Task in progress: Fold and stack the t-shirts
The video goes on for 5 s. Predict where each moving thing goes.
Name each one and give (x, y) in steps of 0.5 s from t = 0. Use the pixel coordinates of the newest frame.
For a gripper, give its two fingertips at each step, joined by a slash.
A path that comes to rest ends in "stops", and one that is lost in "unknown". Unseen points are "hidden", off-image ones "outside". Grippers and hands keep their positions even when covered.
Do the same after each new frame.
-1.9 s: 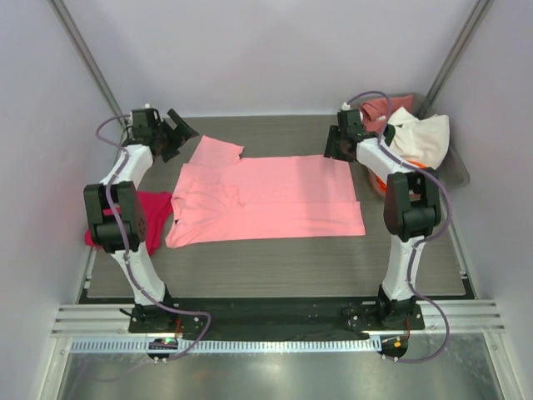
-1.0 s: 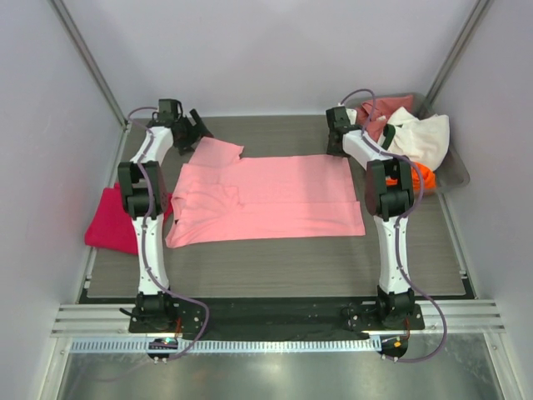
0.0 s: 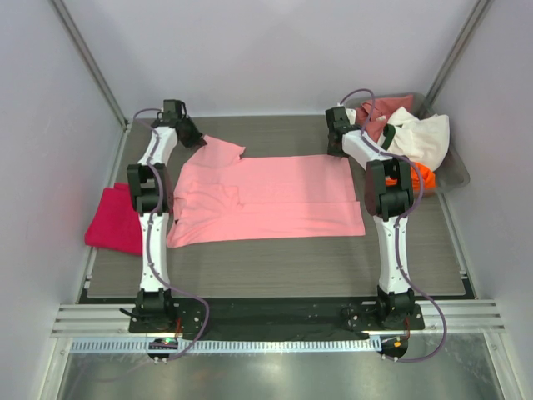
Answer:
pink t-shirt: (260, 197) (260, 196) (259, 196) (259, 196) (259, 195) (261, 196) (263, 201) (263, 208) stops
robot's left gripper: (206, 143)/(207, 143) (197, 145)/(197, 145) (193, 146)/(193, 146) (193, 146)/(193, 146) (194, 134)/(194, 134) (197, 148)/(197, 148) (190, 155)/(190, 155) (180, 172)/(180, 172) (181, 201)/(182, 200) (170, 192)/(187, 180) (184, 186)/(199, 175)
robot's right gripper: (336, 155)/(342, 155) (335, 154)/(344, 155) (336, 151)/(347, 153) (341, 151)/(341, 151) (344, 155)/(344, 155) (349, 155)/(349, 155) (355, 166)/(355, 166) (358, 175)/(358, 175) (362, 198)/(364, 199) (320, 185)/(333, 189) (245, 186)/(256, 188)

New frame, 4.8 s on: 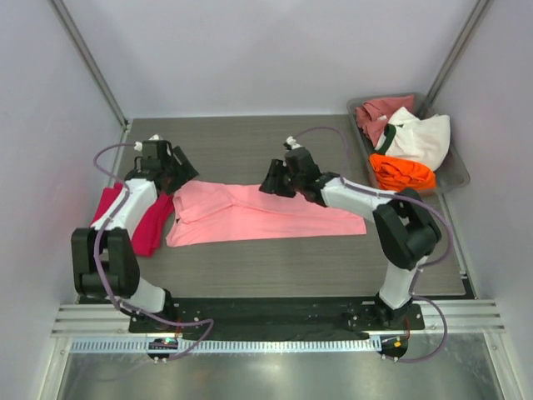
robot's left gripper: (181, 185)/(197, 173) (191, 191)/(205, 181) (190, 195)/(203, 185) (186, 198)/(200, 188) (185, 198)/(199, 188) (185, 199)/(199, 188) (184, 196)/(199, 186) (184, 199)/(199, 189) (184, 199)/(199, 189) (182, 196)/(200, 183) (182, 232)/(202, 213)
robot's right gripper: (261, 189)/(272, 191) (226, 189)/(235, 191) (223, 198)/(229, 199) (228, 205)/(229, 205) (232, 222)/(240, 222) (217, 202)/(227, 201) (202, 204)/(211, 202) (203, 219)/(209, 218) (216, 250)/(220, 247) (228, 228)/(235, 226) (308, 214)/(316, 214)

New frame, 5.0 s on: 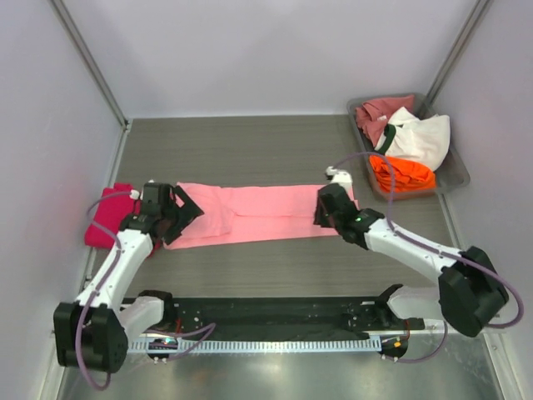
robot's left gripper: (182, 232)/(201, 212) (183, 245)/(198, 222) (185, 248)/(199, 224) (196, 216)/(211, 195) (221, 174)/(237, 157) (235, 157)/(251, 143) (239, 151)/(253, 138) (221, 164)/(242, 150) (223, 256)/(247, 249) (223, 290)/(240, 284) (240, 289)/(240, 289)
robot's right gripper: (315, 214)/(323, 215) (355, 225)/(360, 227) (356, 227)/(356, 227) (333, 237)/(333, 237) (254, 271)/(254, 271) (265, 237)/(278, 238) (289, 239)/(303, 241) (297, 268)/(309, 270) (293, 285)/(303, 286) (294, 290)/(294, 290) (295, 290)/(295, 290)

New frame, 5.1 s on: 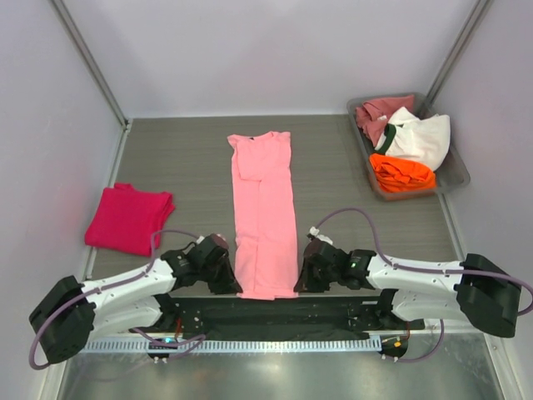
pink t-shirt: (264, 215) (264, 206) (264, 193) (264, 189) (264, 185) (263, 182) (263, 182) (263, 182) (263, 183) (262, 192) (259, 209)
robot's left gripper: (241, 290)/(241, 290) (246, 270)/(246, 270) (241, 227)/(241, 227) (238, 208)/(238, 208) (243, 192)/(243, 192) (232, 190)/(248, 175) (226, 220)/(241, 209) (232, 237)/(244, 229) (238, 232)/(244, 228) (245, 235)/(245, 235) (245, 247)/(245, 247)
robot's right gripper: (296, 290)/(296, 290) (294, 261)/(294, 261) (296, 228)/(296, 228) (292, 201)/(292, 201) (292, 191)/(292, 191) (279, 175)/(299, 180) (295, 203)/(307, 206) (292, 224)/(300, 226) (293, 226)/(294, 227) (294, 230)/(294, 230) (300, 232)/(300, 232)

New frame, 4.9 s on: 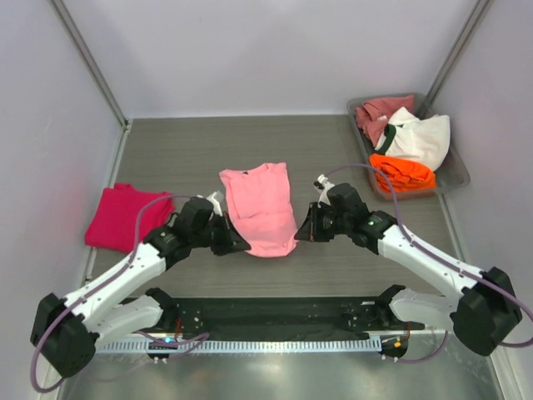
pink t-shirt: (260, 210) (258, 205) (257, 200) (256, 195) (256, 194) (256, 194) (256, 194) (257, 195) (274, 199) (281, 201) (281, 201)
folded red t-shirt: (128, 219) (128, 219) (128, 219) (128, 219) (128, 219) (128, 219) (128, 219) (144, 214) (162, 209) stops
robot's left gripper: (249, 246)/(249, 246) (235, 222)/(235, 222) (229, 193)/(229, 193) (228, 176)/(228, 176) (204, 181)/(222, 167) (163, 210)/(183, 207) (160, 216)/(167, 216) (171, 210)/(171, 210) (203, 194)/(211, 192) (211, 181)/(236, 176) (228, 195)/(254, 189)
robot's right gripper: (297, 236)/(297, 236) (292, 202)/(292, 202) (287, 178)/(287, 178) (282, 166)/(282, 166) (281, 169)/(296, 172) (287, 181)/(298, 184) (284, 187)/(298, 191) (283, 194)/(284, 194) (305, 205)/(306, 206) (310, 198)/(323, 204) (310, 191)/(320, 196)

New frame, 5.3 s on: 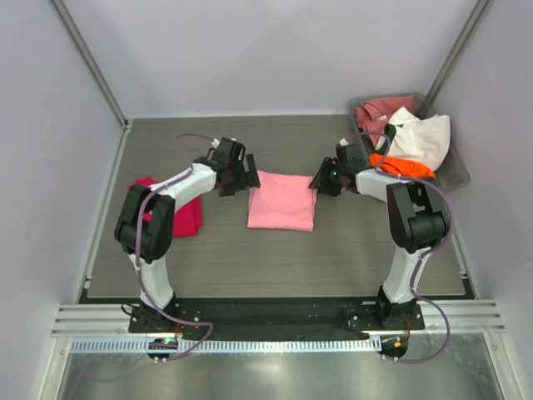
pink t-shirt: (281, 201) (281, 201) (281, 201) (259, 199) (201, 204) (158, 224) (154, 216) (159, 209) stops
robot's left gripper: (236, 192)/(259, 185) (244, 189)/(261, 182) (257, 185)/(258, 185) (241, 181)/(241, 181) (167, 188)/(167, 188) (117, 214)/(117, 214) (117, 205)/(117, 205) (121, 196)/(121, 196) (112, 177)/(128, 154) (165, 170)/(189, 154) (201, 192)/(227, 184)
robot's right gripper: (310, 187)/(318, 191) (309, 185)/(315, 188) (308, 186)/(309, 187) (291, 182)/(291, 182) (235, 184)/(235, 184) (191, 205)/(191, 205) (187, 194)/(187, 194) (187, 183)/(187, 183) (190, 185)/(211, 184) (275, 162)/(298, 162) (320, 187)/(345, 188)

